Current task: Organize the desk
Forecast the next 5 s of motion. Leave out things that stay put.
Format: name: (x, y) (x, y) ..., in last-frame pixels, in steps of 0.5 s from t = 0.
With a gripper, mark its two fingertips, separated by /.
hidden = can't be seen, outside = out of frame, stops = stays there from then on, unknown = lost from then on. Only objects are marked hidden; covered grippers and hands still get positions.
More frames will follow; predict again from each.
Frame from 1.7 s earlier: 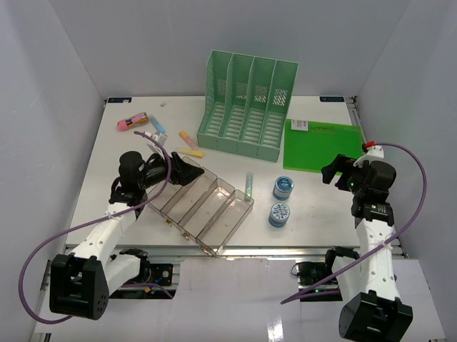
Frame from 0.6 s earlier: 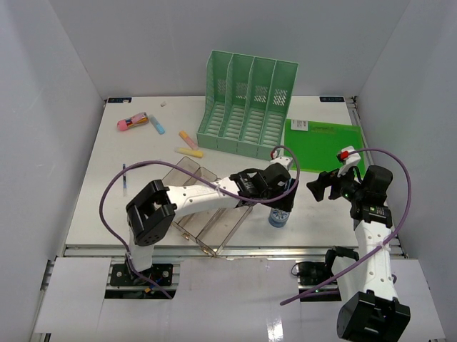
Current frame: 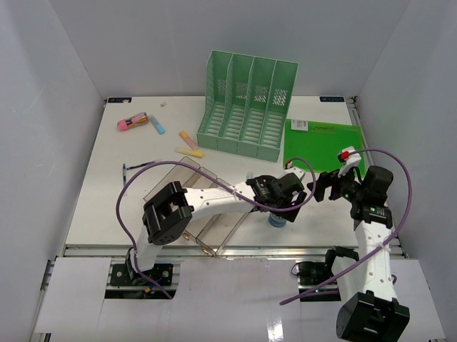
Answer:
blue jar with patterned lid: (278, 215) (278, 216) (275, 215) (261, 211) (234, 210) (220, 218) (222, 221) (221, 226) stops
robot's left gripper: (271, 204)/(292, 215) (272, 207)/(291, 218) (272, 209)/(288, 218) (262, 199)/(280, 208) (210, 208)/(228, 213) (210, 211)/(228, 216) (212, 216)/(230, 222) (210, 221)/(227, 227) (212, 218)/(233, 226) (213, 197)/(234, 208) (201, 197)/(221, 209)
robot's right gripper: (308, 184)/(327, 176) (308, 184)/(327, 176) (308, 184)/(327, 176) (308, 183)/(327, 175) (307, 184)/(326, 175) (307, 184)/(326, 175) (307, 184)/(326, 176) (307, 184)/(326, 176) (298, 191)/(313, 179) (278, 191)/(294, 179) (277, 194)/(293, 182)

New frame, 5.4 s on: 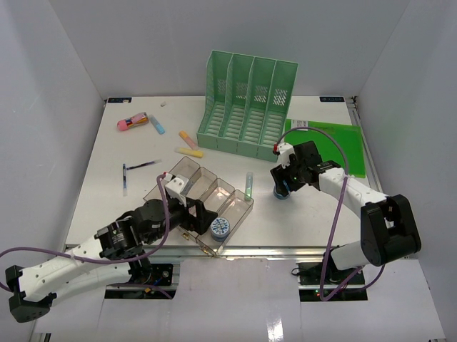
plain blue jar: (283, 188) (270, 188) (244, 191) (237, 198) (239, 201) stops
green highlighter: (248, 186) (248, 186) (248, 186) hidden hidden hidden (248, 186) (248, 186) (248, 186) (248, 185) (244, 169)
robot's left gripper: (198, 201)/(217, 213) (197, 199)/(216, 211) (195, 198)/(215, 209) (196, 198)/(216, 209) (200, 199)/(220, 210) (227, 190)/(247, 200) (250, 175)/(268, 180) (248, 181)/(265, 186) (245, 182)/(256, 185) (247, 183)/(252, 185) (245, 162)/(250, 164)
robot's right gripper: (277, 191)/(290, 182) (264, 187)/(272, 173) (241, 200)/(244, 185) (238, 205)/(240, 191) (239, 206)/(242, 189) (257, 187)/(264, 167) (297, 182)/(313, 169) stops

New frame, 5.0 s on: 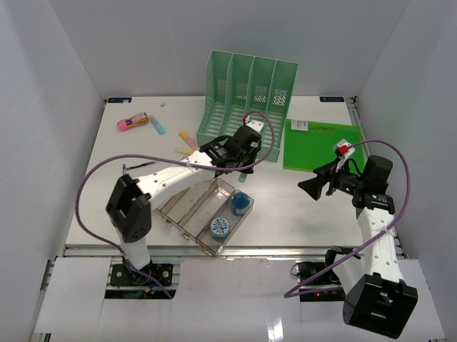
green highlighter: (246, 169) (223, 183) (211, 205) (215, 208) stops
robot's left gripper: (246, 164)/(251, 166) (215, 193)/(220, 196) (206, 195)/(221, 203) (192, 176)/(213, 183) (154, 175)/(177, 176) stops
robot's right gripper: (299, 182)/(313, 170) (298, 183)/(313, 171) (298, 184)/(312, 172) (264, 173)/(273, 155) (186, 157)/(194, 141) (176, 146)/(187, 132) (185, 149)/(188, 136) (194, 149)/(197, 138) (193, 155)/(195, 143) (195, 161)/(196, 149) (195, 158)/(196, 153)

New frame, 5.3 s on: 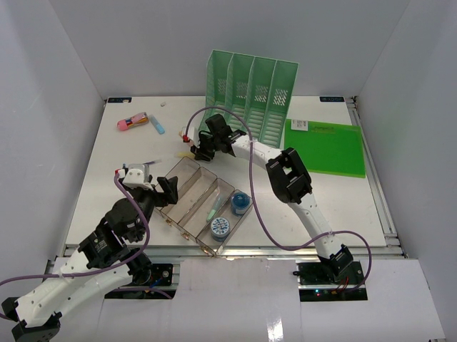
yellow highlighter: (189, 155) (194, 144) (198, 155) (200, 182) (202, 209) stops
robot's left gripper: (153, 174)/(177, 176) (153, 174)/(177, 176) (153, 174)/(177, 176) (153, 174)/(176, 176) (155, 175)/(178, 177) (169, 177)/(189, 178) (173, 155)/(191, 147) (178, 135)/(192, 127) (182, 141)/(190, 136) (184, 144)/(191, 140) (179, 145)/(183, 143)
robot's right gripper: (196, 158)/(197, 153) (201, 151)/(202, 146) (208, 158)/(209, 152) (213, 198)/(210, 193) (215, 207)/(208, 197) (230, 186)/(226, 171) (276, 181)/(284, 163) (288, 179)/(298, 164) stops

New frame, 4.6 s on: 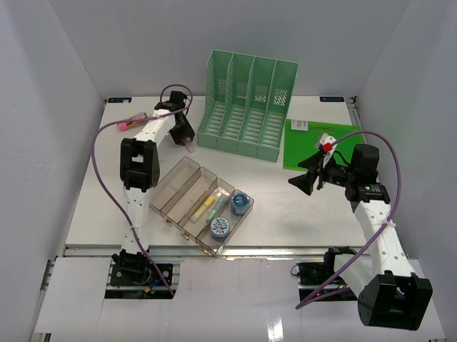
orange highlighter: (187, 142) (180, 137) (164, 121) (188, 161) (196, 179) (204, 197) (209, 209) stops
blue highlighter: hidden hidden (156, 124) hidden hidden hidden hidden hidden hidden hidden (167, 121)
robot's left gripper: (183, 144)/(191, 141) (177, 145)/(181, 143) (161, 121)/(165, 119) (205, 178)/(209, 178) (211, 201)/(215, 203) (203, 183)/(221, 189) (165, 134)/(178, 126) (160, 136)/(174, 129) (153, 131)/(165, 124) (155, 129)/(159, 126) (163, 134)/(168, 132)

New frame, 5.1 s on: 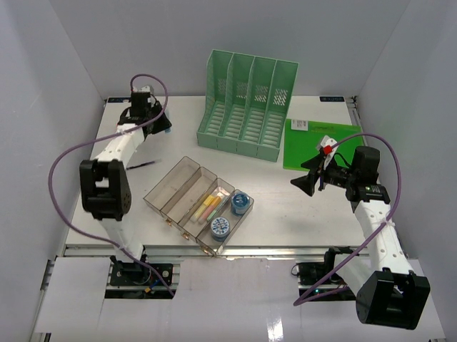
blue highlighter: (167, 121) (193, 166) (209, 206) (209, 214) stops
dark purple pen: (144, 165) hidden (144, 165) (144, 165) (144, 165) (144, 165) (143, 165) (143, 163) (147, 156) (155, 136) (191, 170)
robot's left gripper: (165, 128)/(170, 126) (197, 184)/(201, 184) (205, 208)/(210, 209) (198, 205)/(213, 209) (167, 170)/(180, 163) (141, 166)/(146, 155) (141, 167)/(144, 158) (142, 166)/(143, 163) (147, 159)/(147, 158) (154, 128)/(155, 127) (192, 171)/(193, 171)

